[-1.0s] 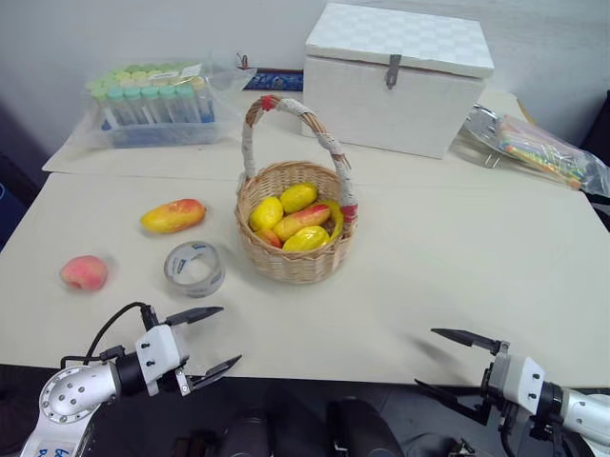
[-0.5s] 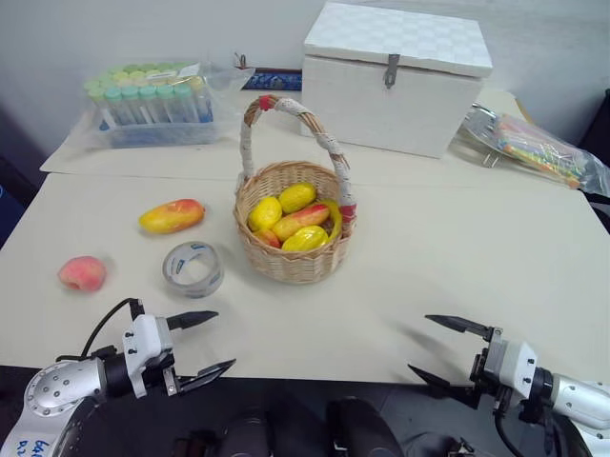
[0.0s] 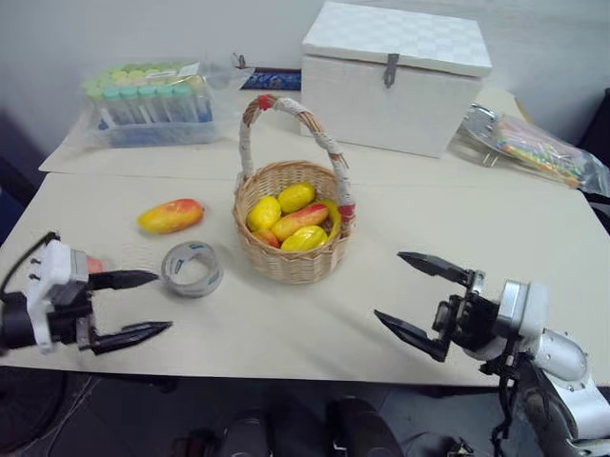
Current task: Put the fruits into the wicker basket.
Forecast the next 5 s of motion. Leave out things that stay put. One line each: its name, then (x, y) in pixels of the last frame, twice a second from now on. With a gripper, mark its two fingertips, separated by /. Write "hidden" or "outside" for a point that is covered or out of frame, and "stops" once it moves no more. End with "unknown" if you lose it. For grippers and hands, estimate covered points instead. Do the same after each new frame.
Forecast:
clear tape roll: (193, 269) (193, 269) (174, 260) hidden (2, 268) (7, 264) stops
pink peach: (82, 272) hidden hidden (82, 272) (82, 272) (82, 272) (82, 272) (82, 272) (273, 186) (301, 213) (279, 209)
left gripper: (159, 276)/(173, 324) (197, 268)/(198, 308) (174, 263)/(182, 278) outside (11, 249)/(15, 278) outside (64, 250)/(102, 264) (78, 258)/(112, 268) (282, 169)/(296, 204) (299, 177)/(315, 218) (145, 212)/(176, 238)
right gripper: (396, 253)/(374, 309) (362, 259)/(342, 317) (358, 251)/(340, 308) (351, 231)/(331, 292) (348, 235)/(327, 295) (354, 250)/(336, 309) (357, 261)/(343, 319) (367, 271)/(352, 328) (462, 236)/(425, 279) (445, 218)/(404, 258) (381, 201)/(347, 259)

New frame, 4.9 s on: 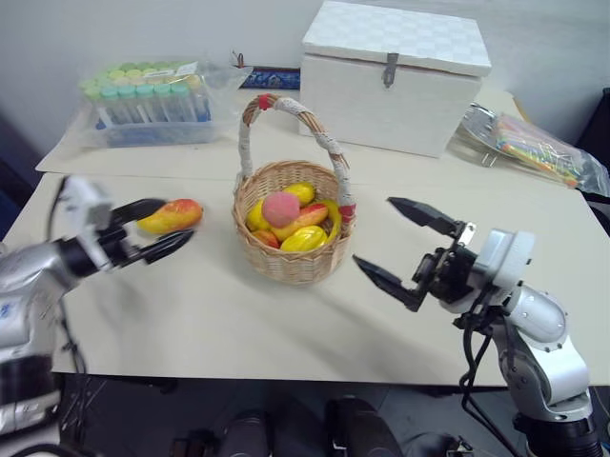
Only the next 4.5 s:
pink peach: (280, 208) (275, 209) (275, 209) (275, 209) (275, 209) (275, 209) (275, 209) (275, 209) (336, 201) (466, 180)
red and yellow mango: (173, 216) (173, 216) (173, 216) (198, 203) (223, 191) (261, 191) (272, 210) (283, 230) (347, 231) (472, 209)
wicker basket: (296, 209) (296, 209) (296, 209) (296, 209) (296, 209) (296, 209) (296, 209) (296, 209) (359, 204) (496, 186)
left gripper: (167, 201)/(194, 230) (60, 255)/(101, 267) (154, 189)/(182, 217) (189, 182)/(210, 213) (223, 175)/(238, 209) (254, 178)/(268, 215) (242, 197)/(255, 238) (229, 215)/(243, 260) (247, 219)/(258, 264) (279, 226)/(287, 269)
right gripper: (387, 198)/(352, 255) (358, 215)/(330, 276) (362, 220)/(333, 276) (369, 219)/(337, 274) (376, 218)/(342, 271) (370, 216)/(341, 263) (350, 212)/(332, 243) (331, 207)/(323, 223) (389, 204)/(383, 212) (529, 188)/(519, 193)

